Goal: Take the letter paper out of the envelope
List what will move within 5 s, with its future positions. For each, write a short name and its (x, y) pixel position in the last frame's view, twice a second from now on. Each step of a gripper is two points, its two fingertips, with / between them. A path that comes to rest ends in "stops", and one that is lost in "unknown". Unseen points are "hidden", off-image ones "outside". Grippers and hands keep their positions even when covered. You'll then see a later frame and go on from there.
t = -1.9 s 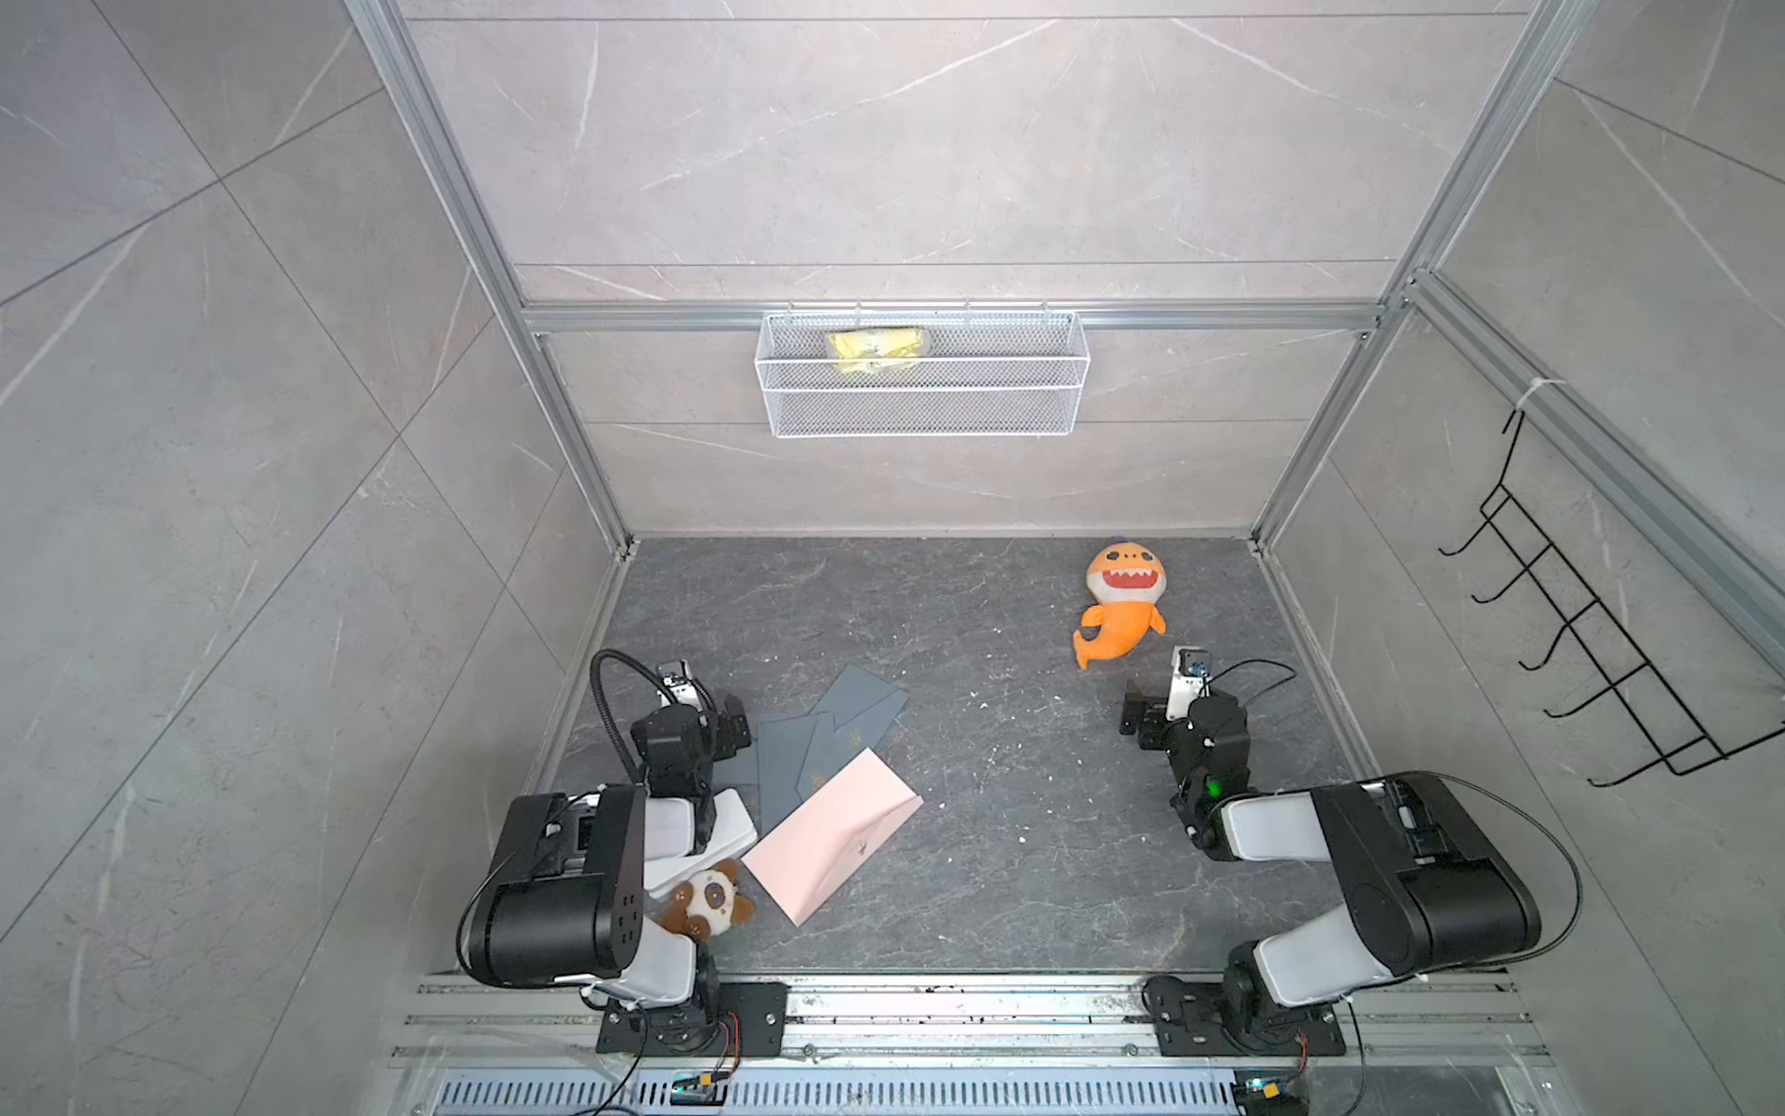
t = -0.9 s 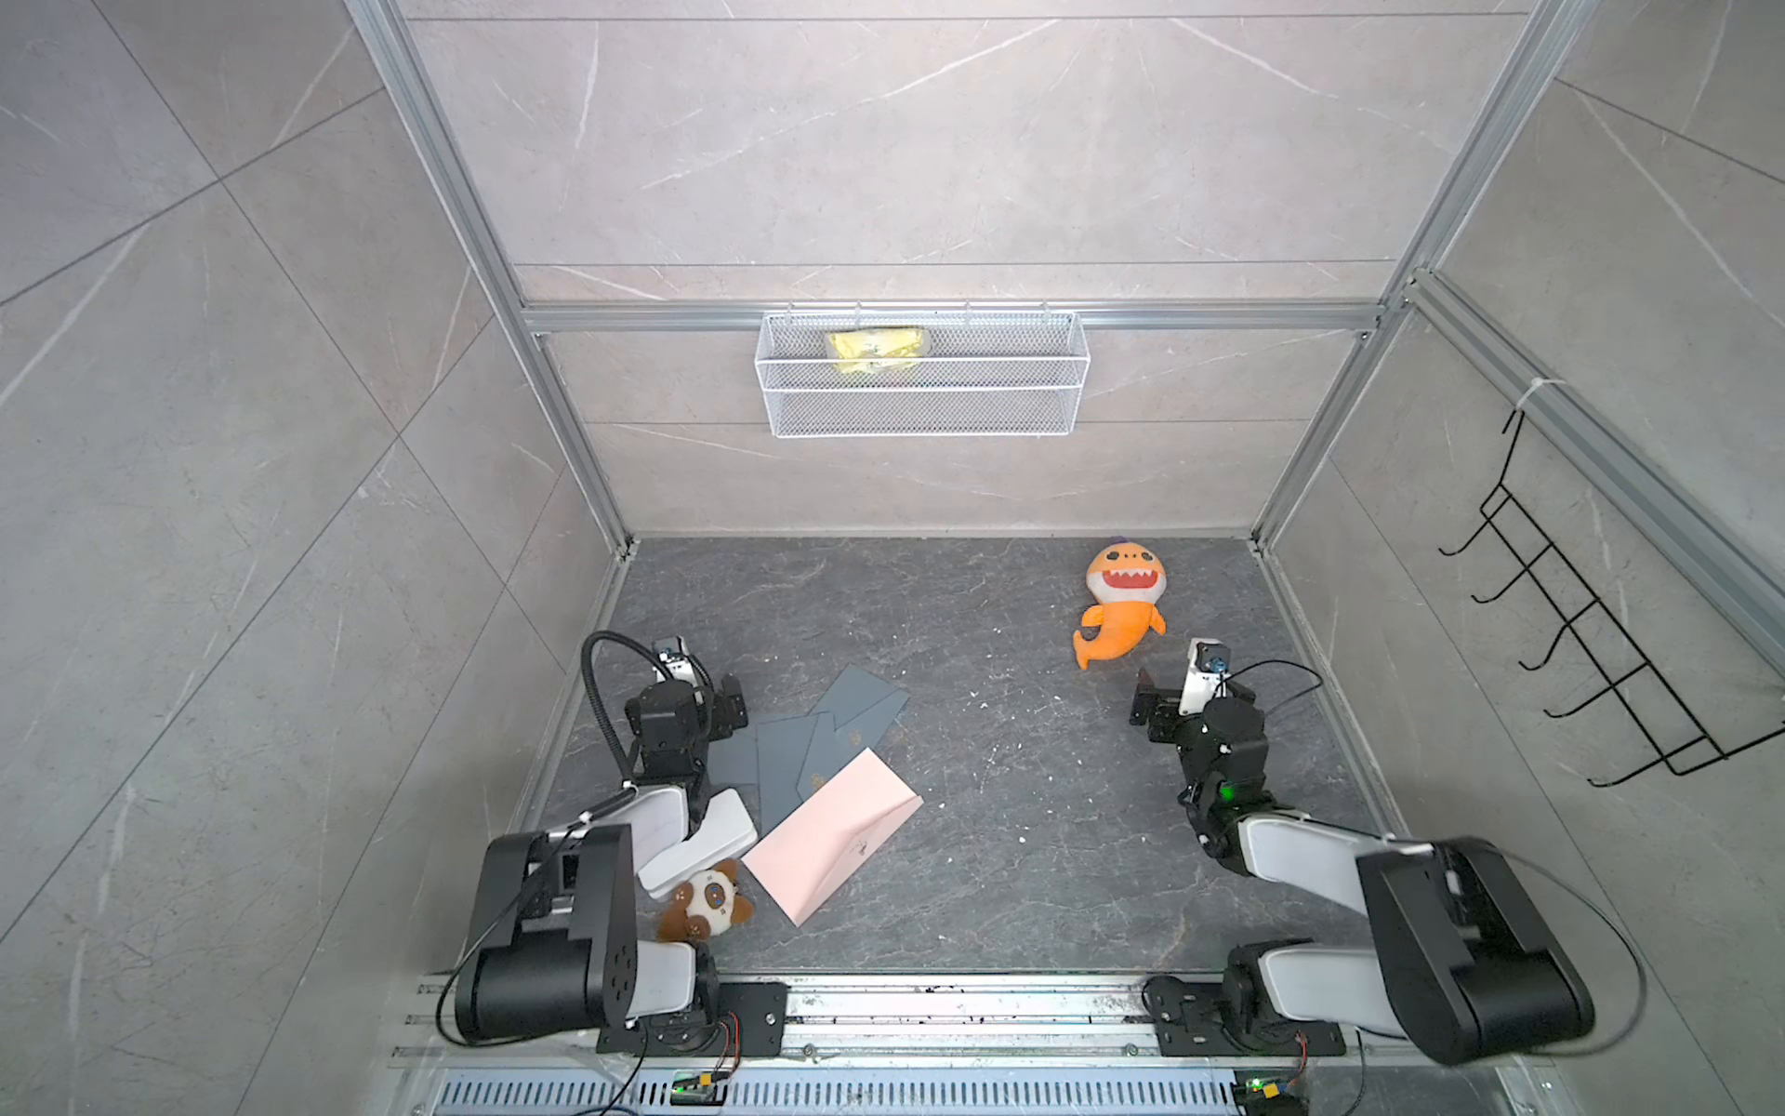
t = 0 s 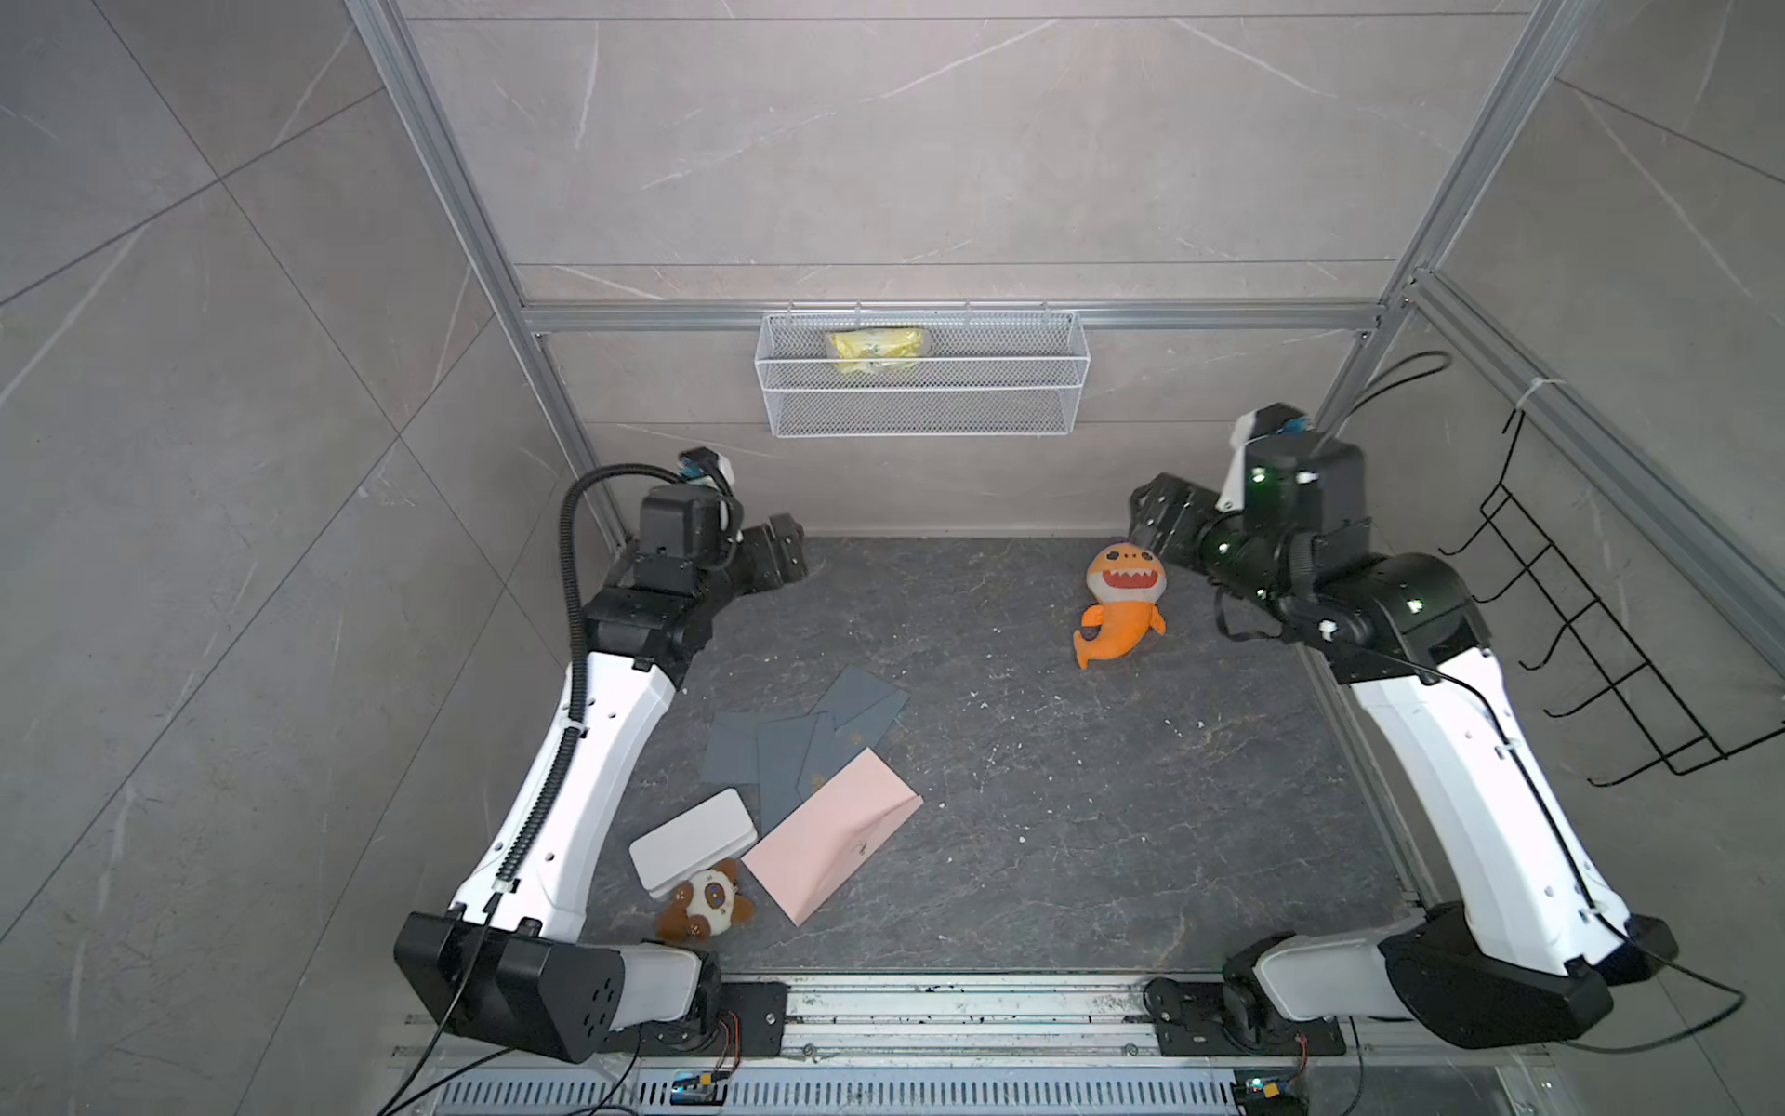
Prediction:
pink envelope: (831, 834) (831, 834) (831, 834) (831, 834) (849, 820) (886, 747) (910, 620) (929, 580) (934, 580) (926, 586) (976, 548)
robot's left gripper: (730, 544)/(798, 529) (820, 744)/(870, 751) (857, 796)/(898, 810) (878, 819)/(901, 829) (895, 821)/(896, 821) (935, 657)/(935, 657) (892, 516)/(892, 515) (898, 510)/(898, 510) (896, 505)/(896, 505) (896, 512)/(896, 512) (876, 514)/(911, 450)
robot's right gripper: (1140, 492)/(1214, 519) (1012, 685)/(1080, 706) (1014, 746)/(1074, 771) (1020, 760)/(1073, 789) (1026, 761)/(1074, 788) (1016, 695)/(1069, 708) (998, 682)/(1053, 647) (949, 656)/(1000, 625) (940, 633)/(975, 613) (952, 593)/(955, 592) (968, 580)/(970, 580)

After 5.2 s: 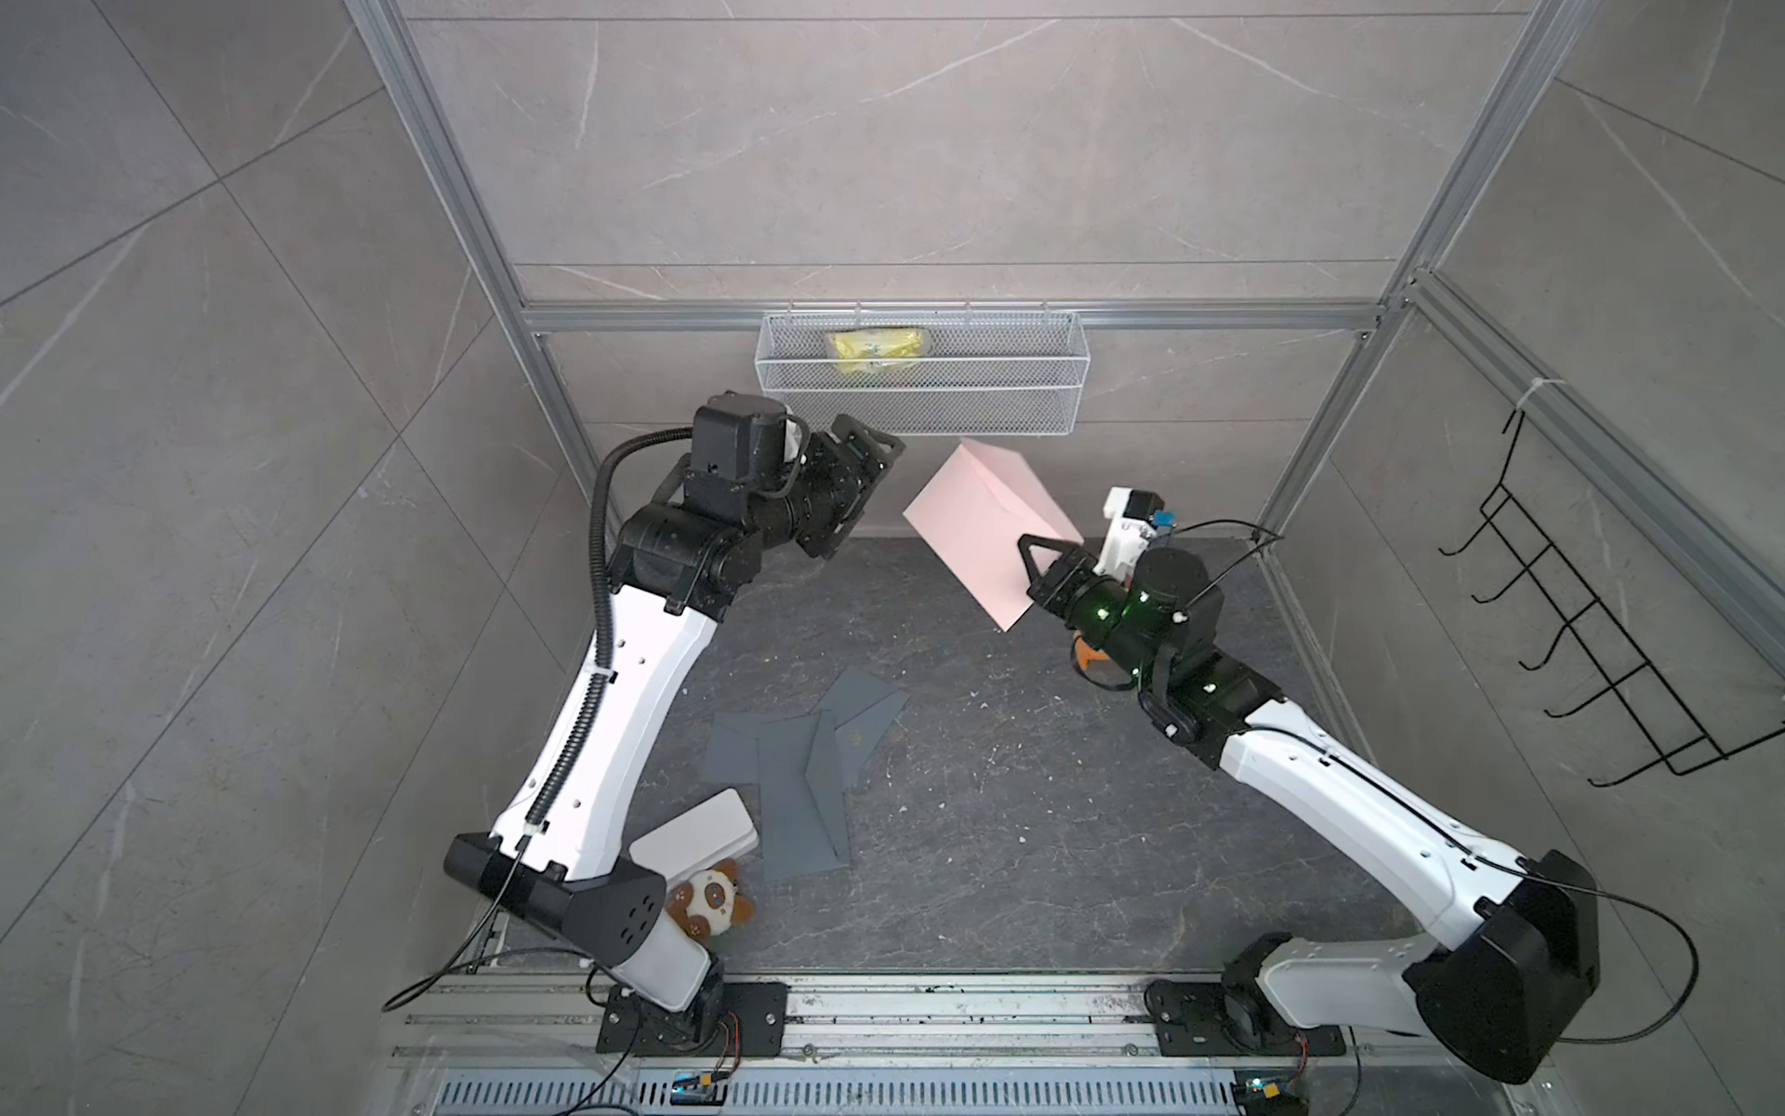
pink envelope: (996, 533) (1017, 534) (1012, 538) (1012, 536) (1008, 540) (1016, 535) (1021, 525) (1024, 521) (1028, 517) (1039, 516) (1066, 525)
robot's left gripper: (865, 504)/(902, 445) (976, 583)/(1013, 555) (997, 562)/(1013, 547) (1001, 550)/(1001, 550) (977, 553)/(977, 553) (990, 555)/(990, 555) (994, 543)/(995, 542) (997, 538)/(997, 538) (999, 534)/(999, 534) (1000, 533)/(1000, 533) (972, 553)/(994, 530)
robot's right gripper: (1018, 542)/(1020, 543) (1050, 556)/(1050, 559) (1044, 559)/(1043, 562) (1041, 555)/(1036, 598) (1042, 558)/(1076, 585) (1060, 567)/(1085, 591) (1045, 561)/(1051, 592) (1042, 565)/(1043, 596) (1040, 561)/(1037, 586) (1038, 566)/(1037, 573) (1062, 579)/(1062, 580)

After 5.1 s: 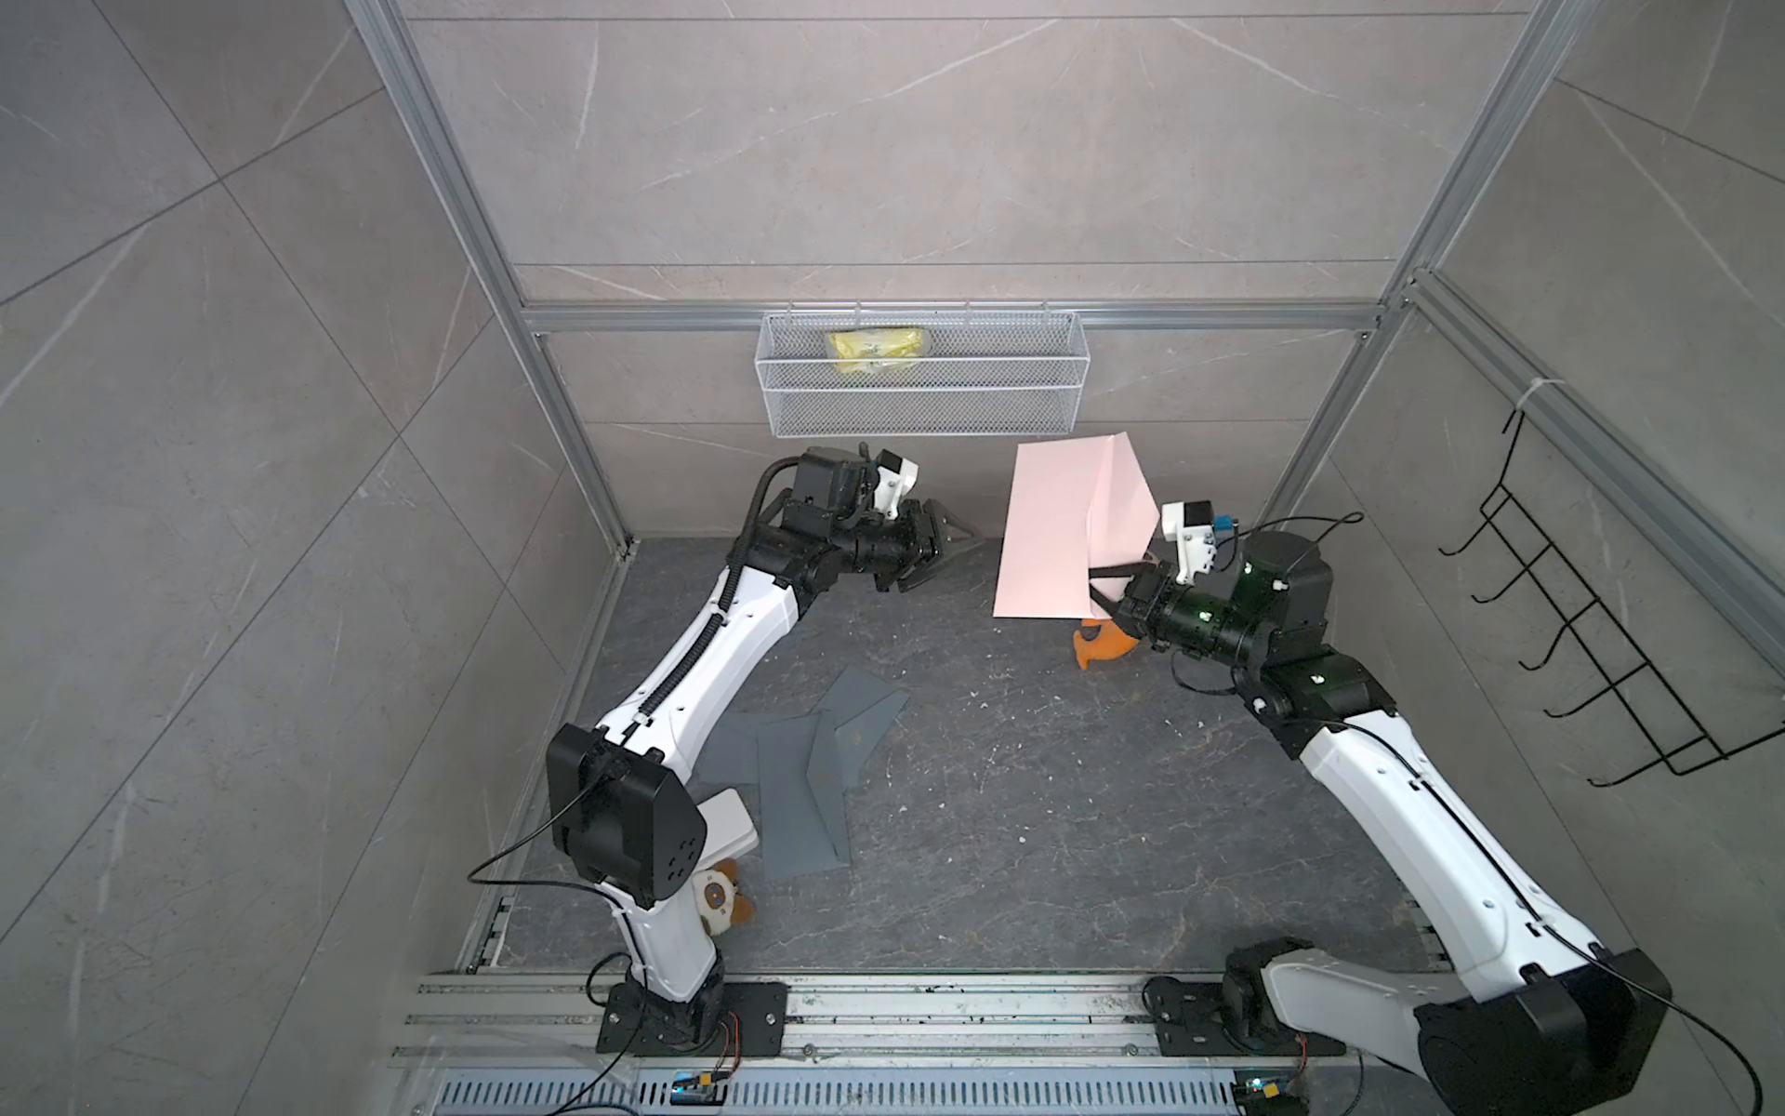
pink envelope: (1071, 527) (1071, 532) (1052, 537) (1041, 542) (1040, 543) (1040, 544) (1038, 550) (1036, 557) (1031, 566) (1024, 576) (1017, 584)
robot's left gripper: (958, 558)/(982, 537) (994, 525)/(1012, 511) (1041, 519)/(1053, 510) (1041, 522)/(1050, 515) (1045, 539)/(1053, 534) (1055, 547)/(1059, 545) (1048, 555)/(1049, 555) (1041, 556)/(1042, 555) (1021, 566)/(1032, 561) (1012, 574)/(1028, 567) (1000, 579)/(1014, 573)
robot's right gripper: (1076, 577)/(1077, 578) (1085, 588)/(1087, 588) (1059, 600)/(1062, 600) (1055, 596)/(1058, 595) (1054, 599)/(1057, 598) (1054, 603)/(1057, 602) (1049, 607)/(1052, 606) (1055, 609)/(1059, 608) (1051, 614)/(1054, 613) (1045, 617)/(1048, 615) (1031, 624)/(1034, 622)

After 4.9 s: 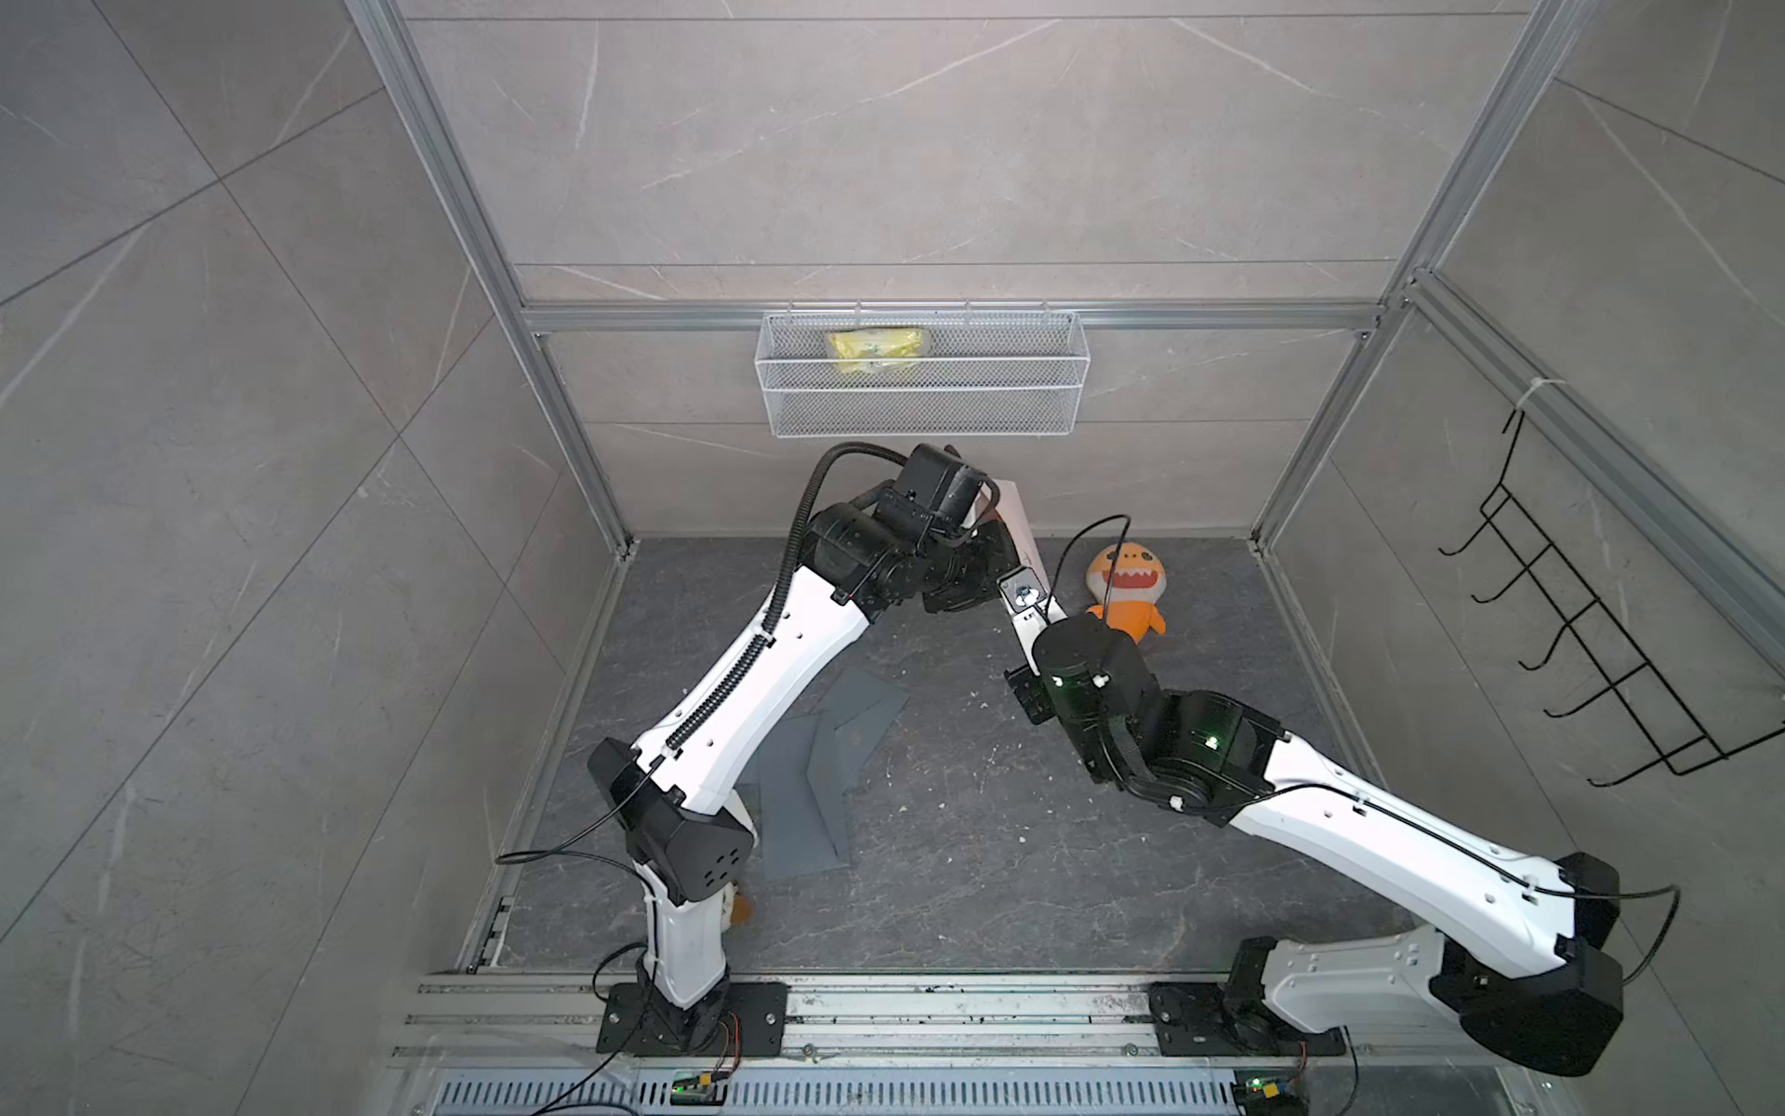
pink envelope: (1018, 583) (1013, 585) (1004, 591) (993, 600) (993, 594) (1058, 599) (1182, 669) (1228, 796) (1230, 825) stops
white letter paper: hidden hidden hidden hidden hidden (990, 541) (982, 555) (994, 619) (998, 605) (975, 583) (971, 574)
robot's left gripper: (1001, 578)/(1017, 572) (997, 579)/(998, 578) (985, 578)/(986, 578) (966, 574)/(967, 573) (967, 567)/(968, 566) (974, 532)/(975, 531) (974, 558)/(974, 557) (982, 619)/(983, 618) (987, 604)/(987, 604) (958, 575)/(958, 574) (959, 577)/(959, 576)
robot's right gripper: (1032, 623)/(1035, 621) (1026, 627)/(1029, 626) (1019, 632)/(1022, 630) (1028, 627)/(1031, 625) (1027, 638)/(1031, 636) (1066, 637)/(1070, 636) (1187, 694)/(1190, 697) (1209, 818)/(1212, 825) (1202, 846)/(1213, 886) (1133, 703)/(1160, 746) (1033, 589)/(1049, 624)

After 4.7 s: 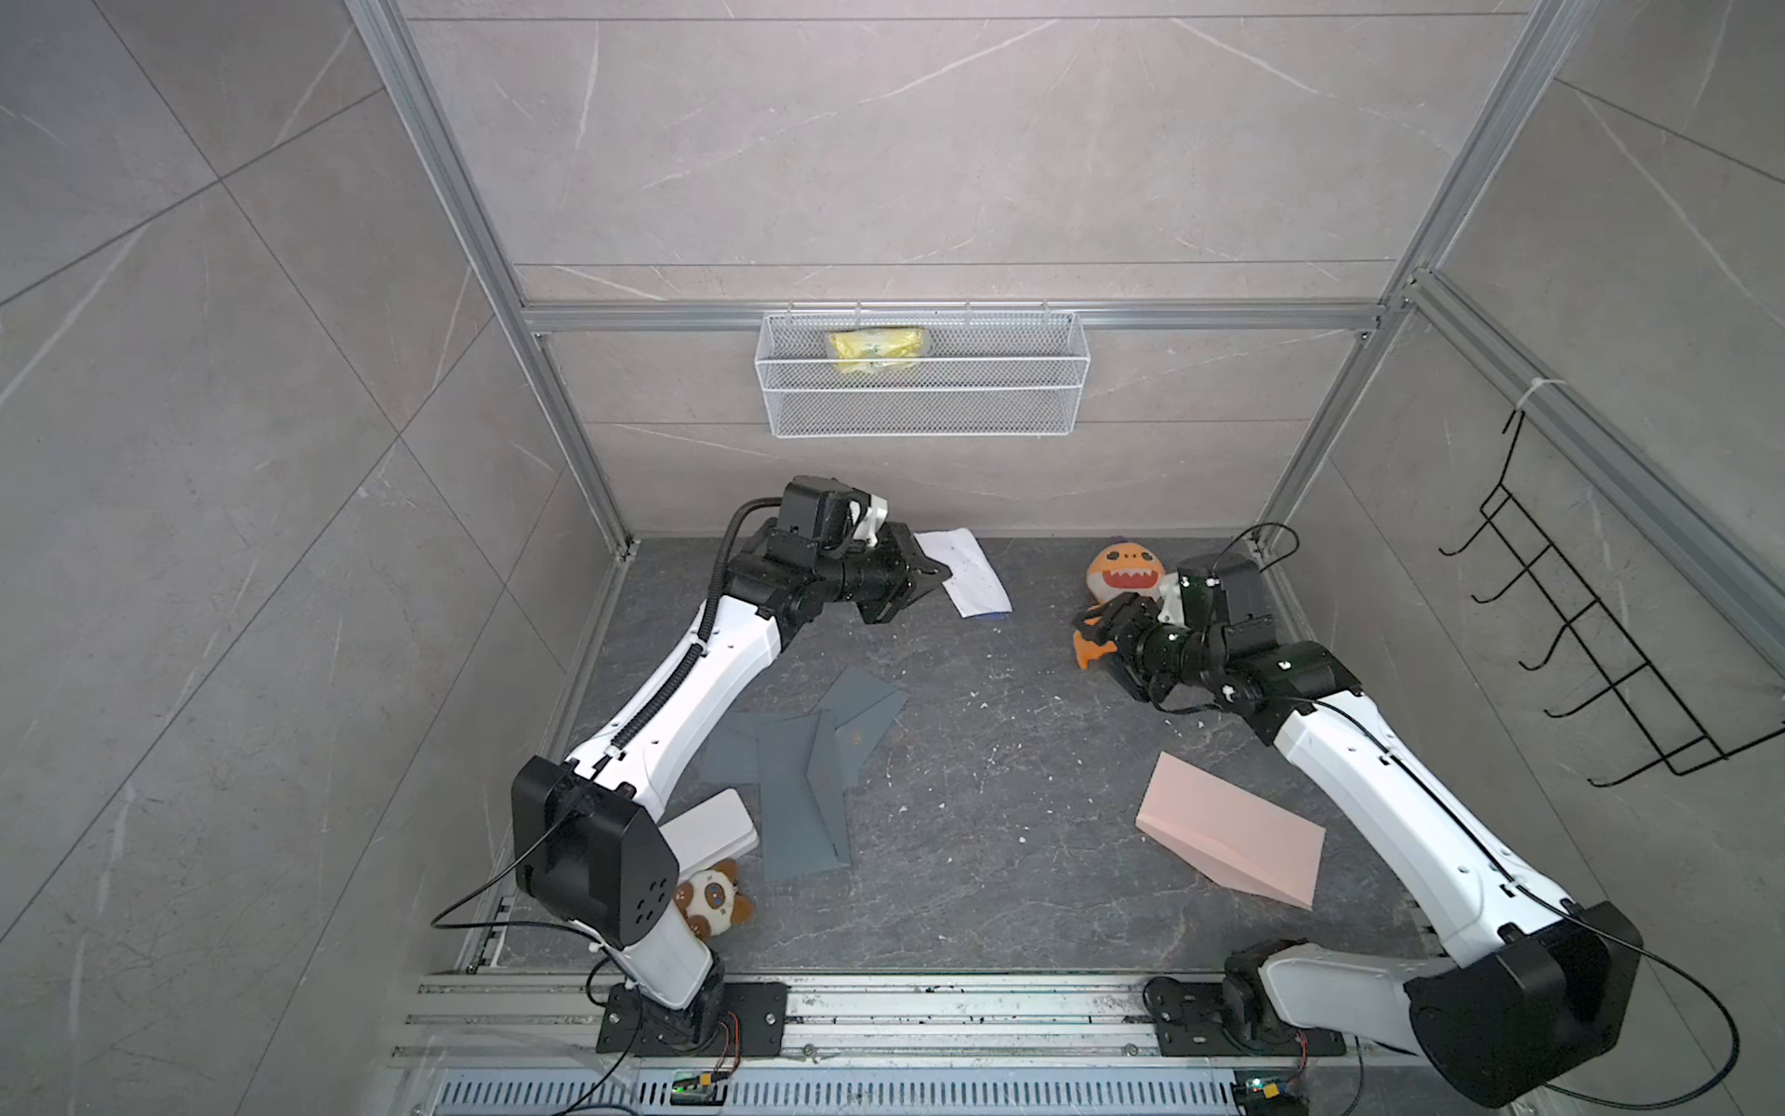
white letter paper: (962, 572) (976, 575) (979, 572) (982, 575) (993, 575) (995, 577) (999, 553) (999, 539) (974, 595) (958, 591) (952, 595)
robot's left gripper: (951, 574)/(951, 574) (960, 575)/(960, 575) (963, 573)/(964, 573) (965, 576)/(966, 576) (983, 577)/(983, 577) (984, 579)/(984, 579) (968, 596)/(991, 566) (907, 533)/(943, 522) (929, 577)/(956, 575) (937, 583)/(949, 581) (935, 591)/(940, 589)
robot's right gripper: (1078, 623)/(1103, 660) (1026, 579)/(1036, 611) (1012, 578)/(1016, 606) (1016, 576)/(1013, 603) (1009, 559)/(1002, 586) (999, 568)/(994, 590) (996, 586)/(996, 588) (1002, 551)/(1004, 552) (988, 589)/(988, 590) (969, 580)/(969, 582) (968, 574)/(968, 575)

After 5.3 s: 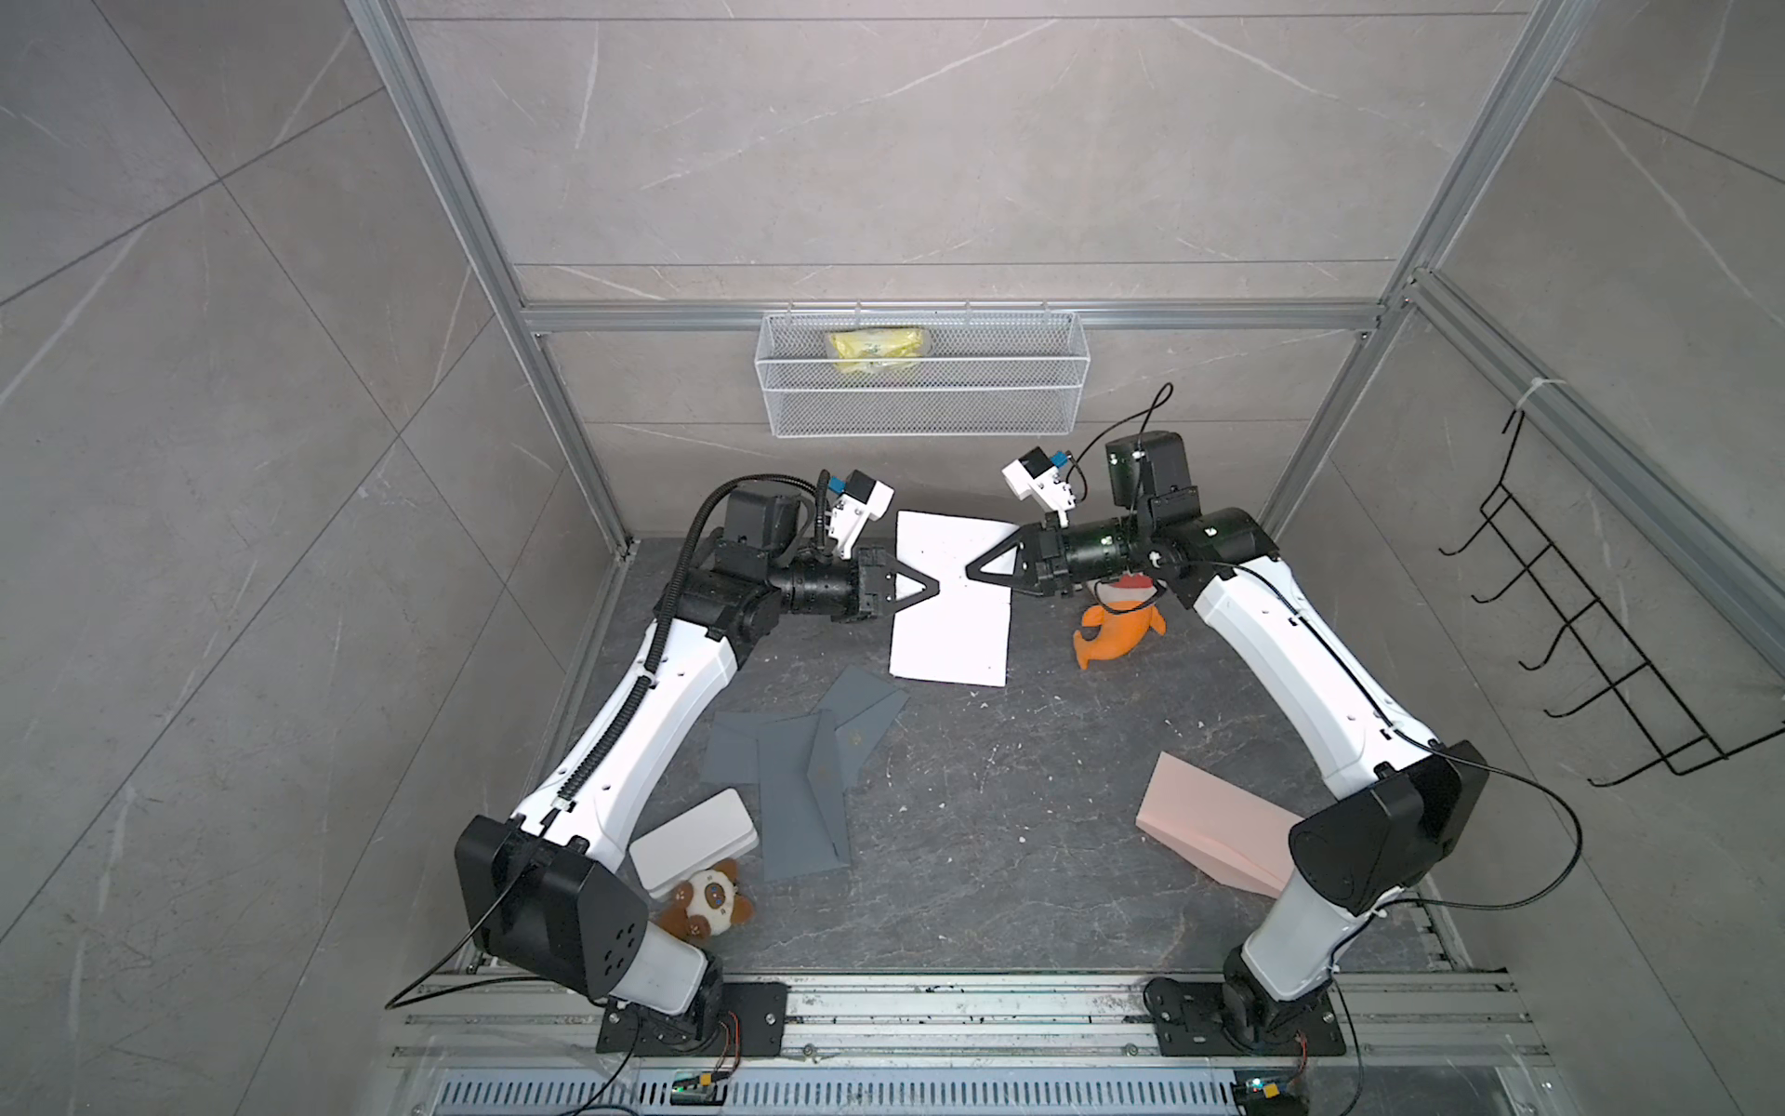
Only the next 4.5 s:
white letter paper: (954, 597) (887, 603) (756, 619) hidden (722, 628) stops
robot's left gripper: (934, 588)/(935, 588) (880, 595)/(881, 595) (759, 606)/(759, 606) (713, 598)/(713, 598) (730, 628)/(730, 628) (719, 628)/(732, 632) (714, 624)/(758, 630) (728, 626)/(784, 615) (783, 746)/(832, 724) (811, 770)/(847, 755)
robot's right gripper: (968, 573)/(969, 574) (1017, 592)/(1040, 597) (1020, 613)/(1044, 615) (1013, 609)/(1037, 612) (1008, 608)/(1032, 612) (1008, 616)/(1032, 621) (1011, 626)/(1037, 632) (989, 648)/(1021, 650) (973, 704)/(1005, 703) (975, 719)/(1006, 718)

